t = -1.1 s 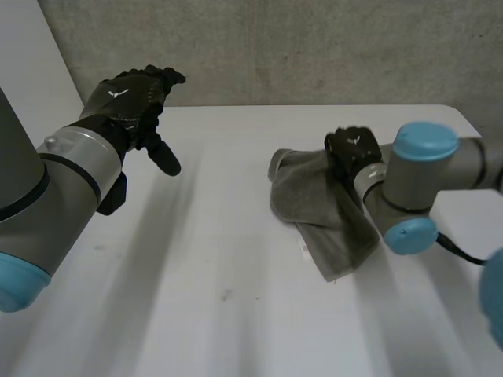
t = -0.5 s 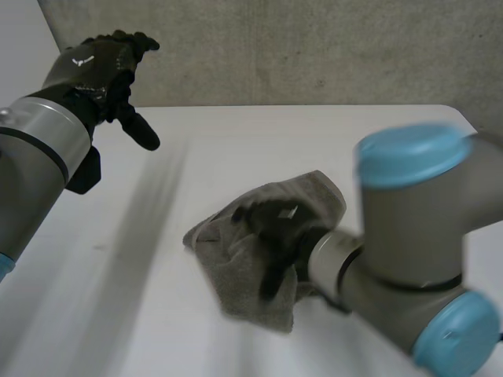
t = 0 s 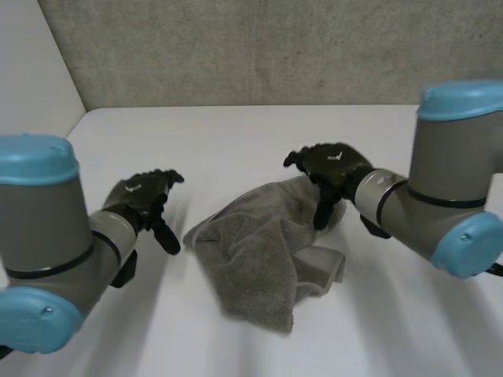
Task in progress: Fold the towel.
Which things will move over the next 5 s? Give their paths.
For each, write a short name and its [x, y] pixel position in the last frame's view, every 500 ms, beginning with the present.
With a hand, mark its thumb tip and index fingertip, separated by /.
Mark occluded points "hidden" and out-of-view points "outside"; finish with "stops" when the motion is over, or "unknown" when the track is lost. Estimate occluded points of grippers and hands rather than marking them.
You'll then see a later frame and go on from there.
gray towel: [263, 245] [266, 236] [262, 186] [286, 250] [284, 249] [282, 241] [286, 200] [328, 167] [296, 226] [263, 133] [264, 181]
left hand: [175, 251]/[183, 181] [191, 204]/[198, 185] [195, 161]/[209, 134] [224, 302]/[244, 233] [178, 284]/[189, 202] [180, 281]/[191, 205] [209, 272]/[223, 201] [221, 255]/[227, 195] [163, 210]/[167, 188] [144, 66]/[148, 43] [146, 169]/[152, 147]
right hand: [318, 226]/[284, 165] [309, 185]/[296, 166] [340, 204]/[317, 177] [364, 234]/[321, 161] [309, 253]/[280, 217] [311, 235]/[293, 213] [336, 140]/[332, 126] [373, 109]/[369, 92] [378, 204]/[369, 194] [378, 72]/[369, 53] [368, 160]/[348, 121]

